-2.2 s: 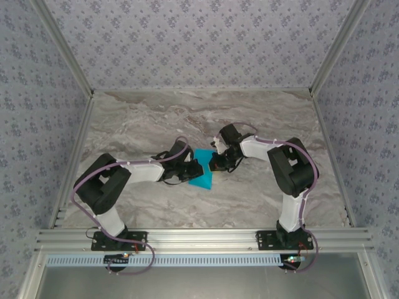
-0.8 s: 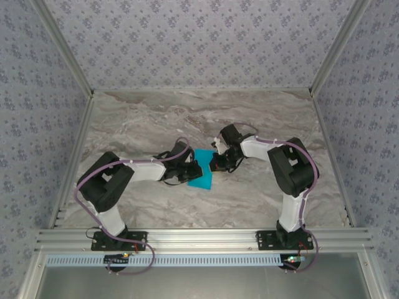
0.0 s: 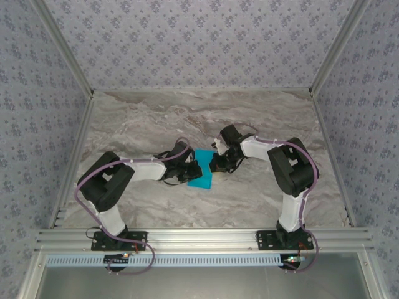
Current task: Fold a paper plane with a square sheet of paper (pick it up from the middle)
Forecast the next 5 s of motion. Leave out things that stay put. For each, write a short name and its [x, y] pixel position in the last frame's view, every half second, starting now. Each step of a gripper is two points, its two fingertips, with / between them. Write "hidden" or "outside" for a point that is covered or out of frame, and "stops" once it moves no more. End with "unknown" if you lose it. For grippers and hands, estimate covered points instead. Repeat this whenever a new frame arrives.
robot's left gripper: [199, 176]/[201, 175] [199, 176]/[200, 176] [199, 176]/[200, 176] [199, 176]/[200, 176] [199, 176]/[199, 176] [199, 176]/[199, 176] [199, 176]/[199, 175] [195, 170]/[196, 170] [201, 173]/[202, 173] [194, 170]/[195, 170] [187, 161]/[188, 160]
robot's right gripper: [211, 172]/[212, 172] [209, 168]/[211, 168] [204, 181]/[204, 181] [205, 185]/[206, 185] [207, 187]/[207, 187] [210, 186]/[210, 186] [206, 187]/[207, 187] stops

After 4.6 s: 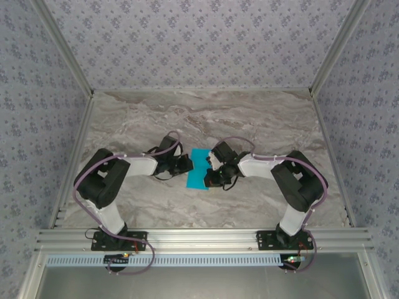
robot's left gripper: [191, 168]/[192, 167] [192, 161]/[193, 161] [195, 169]/[195, 169] [195, 170]/[195, 169] [195, 169]/[195, 169] [195, 169]/[195, 169] [195, 169]/[196, 168] [186, 159]/[196, 153] [188, 169]/[197, 162] [195, 172]/[201, 167] [200, 168]/[203, 166]
robot's right gripper: [206, 186]/[207, 186] [206, 186]/[206, 186] [206, 186]/[207, 186] [199, 176]/[199, 176] [200, 180]/[200, 180] [211, 188]/[211, 188] [214, 171]/[215, 171] [207, 168]/[212, 169] [210, 167]/[210, 167] [210, 165]/[211, 165] [210, 163]/[214, 165]

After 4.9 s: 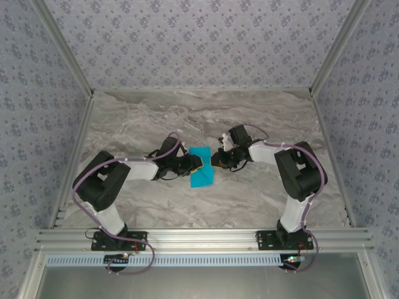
teal paper sheet: [201, 167] [189, 158] [177, 149] [173, 149] [176, 156] [190, 161] [190, 163] [191, 164] [192, 165] [200, 171] [204, 174]
robot's left gripper: [199, 168]/[203, 165] [201, 167]/[202, 167] [188, 149]/[189, 149] [172, 148]/[172, 148] [185, 163]/[186, 163] [193, 166]/[204, 170] [174, 146]/[196, 142] [132, 159]/[151, 147] [133, 162]/[152, 149] [145, 161]/[163, 149] [181, 163]/[194, 158]
robot's right gripper: [210, 165]/[212, 165] [219, 150]/[230, 154] [235, 146]/[254, 151] [246, 150]/[265, 158] [251, 154]/[271, 163] [253, 154]/[272, 165] [231, 149]/[249, 156] [181, 157]/[186, 157] [176, 165]/[181, 165] [190, 178]/[195, 177] [214, 169]/[225, 172]

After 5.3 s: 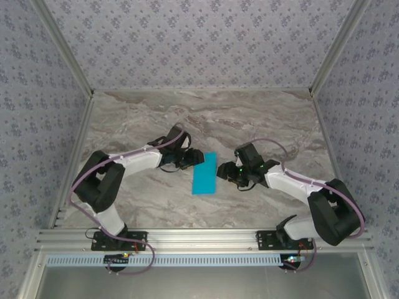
teal paper sheet: [204, 174] [204, 174] [204, 174] [211, 174] [213, 175] [213, 173] stops
robot's left gripper: [195, 164]/[203, 161] [197, 166]/[203, 163] [198, 166]/[204, 164] [203, 166]/[208, 164] [202, 169]/[207, 167] [203, 168]/[208, 167] [203, 163]/[208, 161] stops
robot's right gripper: [218, 175]/[228, 180] [211, 184]/[218, 188] [212, 187]/[213, 188] [223, 185]/[223, 186] [223, 188]/[224, 189] [217, 183]/[217, 184] [211, 178]/[212, 178] stops

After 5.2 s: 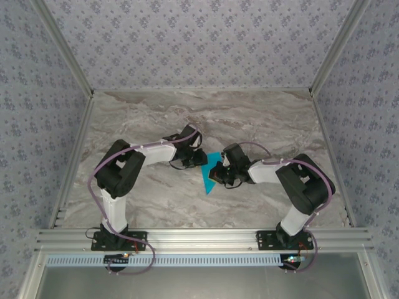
robot's left gripper: [202, 164]/[205, 163] [202, 164]/[205, 163] [186, 157]/[192, 154] [192, 163]/[196, 161] [204, 173]/[204, 173] [204, 176]/[204, 176] [203, 176]/[204, 176] [204, 176]/[204, 176] stops
robot's right gripper: [209, 177]/[209, 178] [208, 177]/[209, 177] [203, 173]/[209, 177] [207, 176]/[209, 177] [208, 177]/[209, 177] [208, 176]/[209, 177] [214, 174]/[215, 174] [219, 174]/[219, 174] [220, 169]/[221, 169] stops

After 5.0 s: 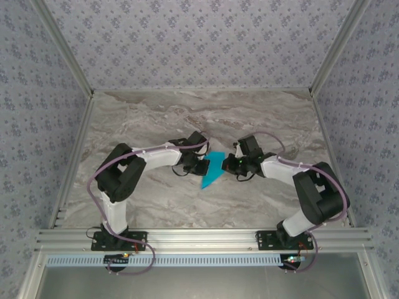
robot's left gripper: [204, 173]/[204, 173] [202, 171]/[202, 171] [201, 169]/[204, 169] [207, 174]/[208, 173] [205, 181]/[205, 181] [204, 182]/[204, 181] [199, 185]/[200, 185] [192, 191]/[192, 191] [200, 180]/[201, 180] [199, 185]/[199, 185] [199, 185]/[199, 185]
robot's right gripper: [222, 168]/[223, 168] [216, 173]/[216, 173] [215, 173]/[216, 173] [215, 173]/[216, 173] [215, 173]/[216, 173] [215, 173]/[216, 173] [215, 173]/[215, 173] [215, 173]/[215, 173] [215, 173]/[215, 173] [215, 173]/[215, 173] [206, 179]/[207, 179]

